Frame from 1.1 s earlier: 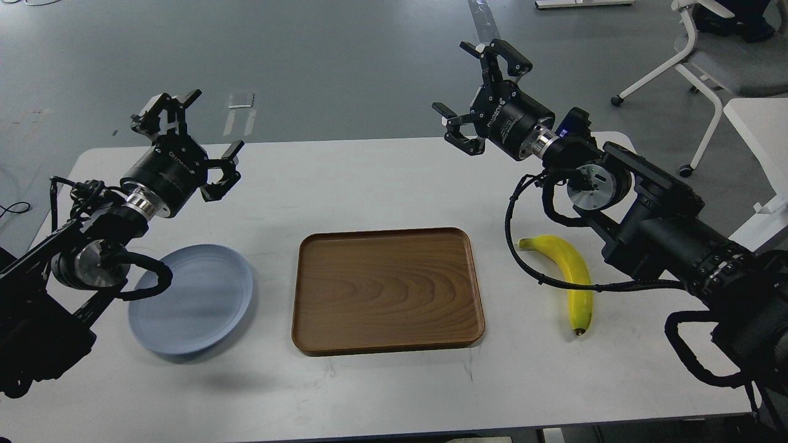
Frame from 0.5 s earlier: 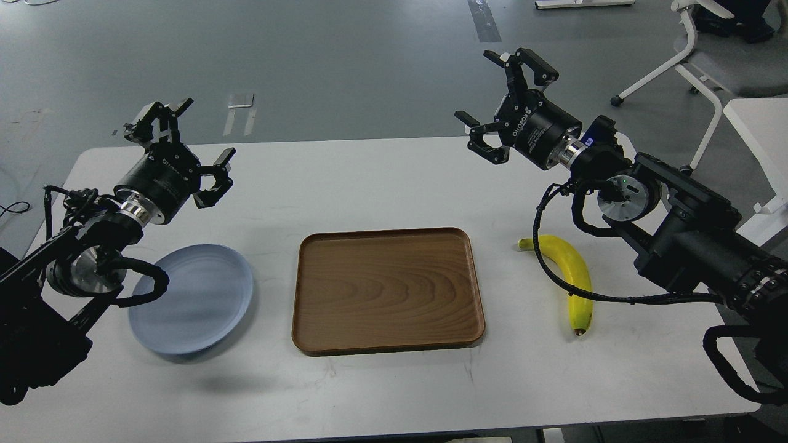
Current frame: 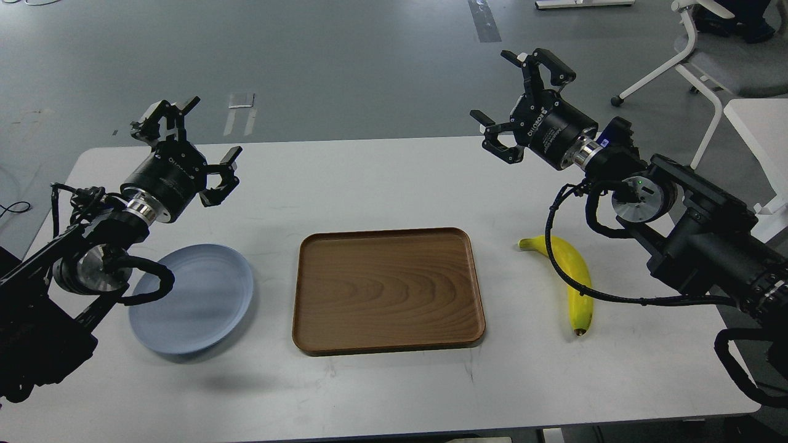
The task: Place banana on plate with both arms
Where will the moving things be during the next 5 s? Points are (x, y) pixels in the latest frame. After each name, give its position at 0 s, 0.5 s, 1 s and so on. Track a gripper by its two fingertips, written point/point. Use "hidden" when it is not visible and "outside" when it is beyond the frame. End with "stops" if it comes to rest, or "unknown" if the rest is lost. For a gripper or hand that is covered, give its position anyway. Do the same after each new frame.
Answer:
light blue plate: (192, 299) (192, 299) (192, 299) (192, 299) (192, 299) (192, 299) (192, 299) (192, 299) (212, 281) (297, 245) (374, 266)
robot's left gripper: (193, 102)/(233, 147) (190, 97)/(232, 141) (185, 93)/(229, 136) (195, 89)/(211, 137) (156, 229)/(112, 231) (156, 288)/(111, 290) (150, 292)/(120, 294) (147, 298)/(147, 298) (151, 280)/(151, 280) (252, 205)/(252, 205) (339, 234)/(339, 234)
robot's right gripper: (507, 56)/(477, 110) (513, 50)/(480, 104) (517, 51)/(482, 104) (516, 64)/(484, 116) (522, 73)/(491, 124) (521, 75)/(490, 126) (523, 81)/(492, 131) (523, 84)/(493, 134) (524, 85)/(493, 135) (539, 80)/(507, 131) (558, 86)/(525, 136)

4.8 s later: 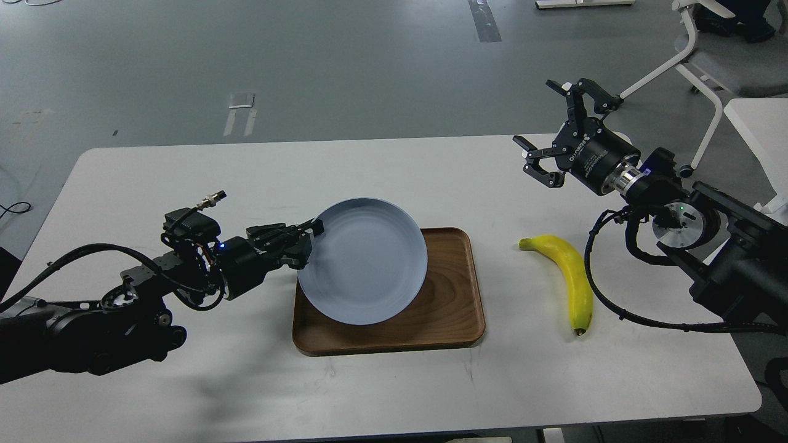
light blue plate: (362, 261) (400, 279) (393, 282) stops
yellow banana: (570, 276) (570, 276) (570, 276) (570, 276) (570, 276) (570, 276) (562, 269) (512, 268) (451, 269) (392, 271) (394, 272)
robot's left gripper: (320, 227)/(320, 227) (364, 244)/(364, 244) (367, 258)/(342, 245) (367, 234)/(333, 221) (296, 48)/(283, 87) (237, 41)/(243, 92) (233, 55)/(242, 106) (234, 65)/(241, 114) (220, 71)/(227, 120) (213, 79)/(220, 127) (224, 80)/(231, 128)
robot's right gripper: (552, 85)/(520, 135) (571, 89)/(538, 139) (570, 92)/(537, 142) (582, 91)/(550, 142) (559, 171)/(590, 185) (564, 265)/(599, 255) (573, 283)/(573, 283) (475, 214)/(475, 214) (408, 257)/(409, 257) (391, 280)/(419, 251) (406, 129)/(439, 146)

